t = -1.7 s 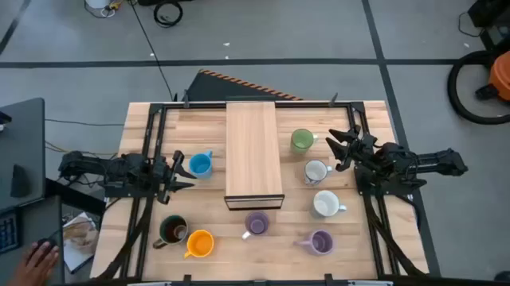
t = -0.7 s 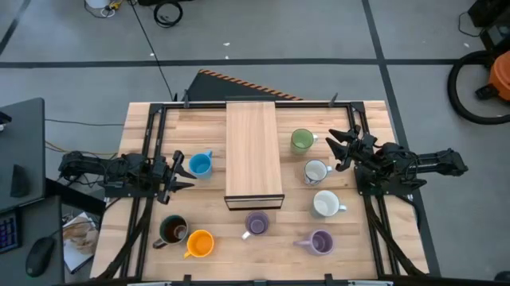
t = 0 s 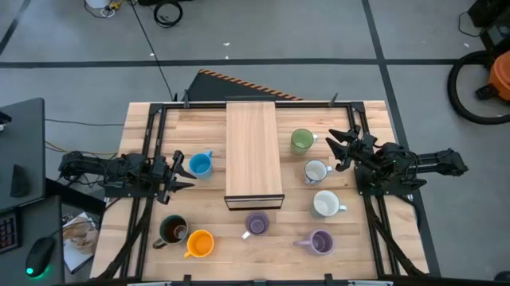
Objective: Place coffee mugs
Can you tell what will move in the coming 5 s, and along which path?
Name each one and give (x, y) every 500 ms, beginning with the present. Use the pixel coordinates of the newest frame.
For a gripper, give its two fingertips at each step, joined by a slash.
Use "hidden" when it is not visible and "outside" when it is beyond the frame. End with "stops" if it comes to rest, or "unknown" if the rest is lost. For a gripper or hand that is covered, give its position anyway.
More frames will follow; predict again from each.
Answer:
light green mug: (303, 141) (303, 141) (303, 141) (303, 141) (303, 141) (303, 141) hidden hidden hidden (290, 110) hidden
robot's left gripper: (196, 179)/(194, 185) (184, 168)/(182, 175) (185, 154)/(183, 160) stops
robot's right gripper: (326, 137)/(329, 130) (338, 129)/(341, 121) (342, 134)/(343, 125) (318, 136)/(322, 129) (306, 152)/(310, 143) (301, 149)/(304, 140) (301, 151)/(302, 143) (303, 152)/(302, 150) (304, 147)/(304, 146) (294, 127)/(294, 125) (277, 123)/(277, 121)

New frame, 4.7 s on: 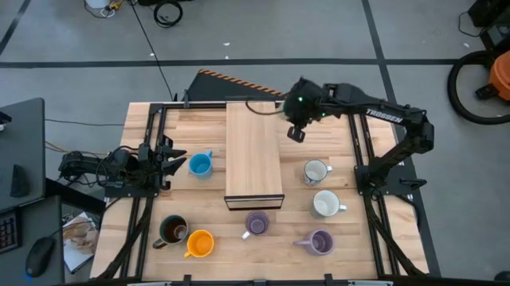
light green mug: (290, 110) hidden hidden hidden hidden hidden hidden hidden hidden (267, 102) (267, 102)
robot's right gripper: (286, 120)/(287, 119) (271, 122)/(272, 120) (270, 119)/(270, 118) (269, 120)/(269, 118) (267, 119)/(267, 113) (267, 117)/(267, 107) (265, 115)/(266, 102) (266, 114)/(266, 99) (267, 113)/(266, 97) (264, 115)/(264, 99) (277, 129)/(279, 113)

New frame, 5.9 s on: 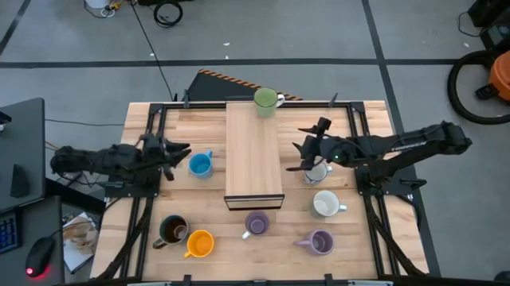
blue mug: (201, 165) (201, 165) (201, 165) (201, 165) (199, 165) (196, 165) (190, 163) (184, 161) (182, 160) (182, 158) hidden
robot's left gripper: (191, 145)/(192, 149) (192, 159)/(194, 164) (195, 171)/(195, 176) (194, 167)/(190, 172) (192, 164)/(184, 170) (190, 164)/(186, 166) (192, 174)/(192, 175) (193, 171)/(194, 172) (188, 170)/(189, 171) (189, 163)/(193, 169) (190, 161)/(192, 169)
robot's right gripper: (293, 143)/(298, 130) (289, 149)/(295, 136) (287, 155)/(291, 141) stops

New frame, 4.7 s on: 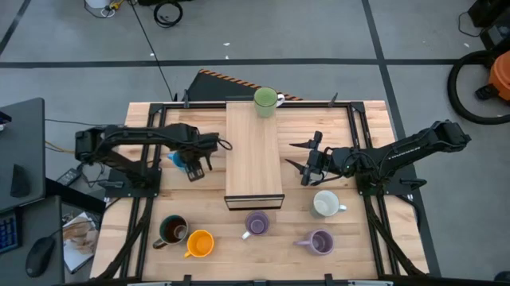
blue mug: (182, 158) hidden hidden hidden hidden hidden (222, 110) (226, 110) (232, 108) (238, 107) (238, 106)
robot's left gripper: (192, 160)/(195, 167) (187, 162)/(187, 170) (187, 164)/(187, 171) (186, 167)/(186, 173) (186, 169)/(186, 170) (193, 142)/(193, 143) (217, 119)/(218, 120) (234, 115)/(234, 117) (235, 115)/(235, 116) (238, 111)/(238, 114) (240, 106)/(242, 113)

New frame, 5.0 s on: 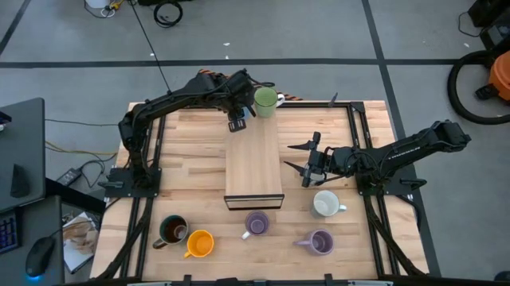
robot's left gripper: (240, 106)/(242, 113) (239, 102)/(241, 108) (239, 101)/(241, 107) (239, 103)/(240, 110) (232, 141)/(233, 148) (212, 180)/(214, 187) (184, 218)/(189, 224) (181, 237)/(186, 243) (180, 238)/(184, 244) (179, 235)/(182, 239) (177, 234)/(179, 236)

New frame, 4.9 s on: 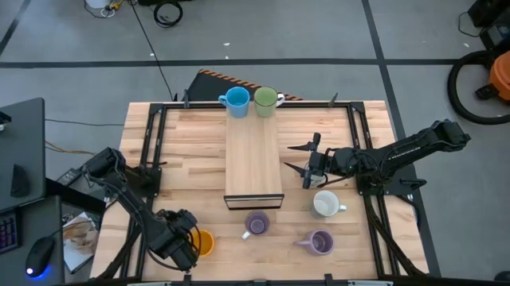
robot's left gripper: (176, 234)/(178, 236) (176, 230)/(177, 232) (175, 220)/(176, 221) (185, 191)/(185, 193) (201, 157)/(201, 159) (212, 133)/(213, 135) (231, 135)/(231, 137) (234, 135)/(234, 137) (236, 130)/(236, 135) stops

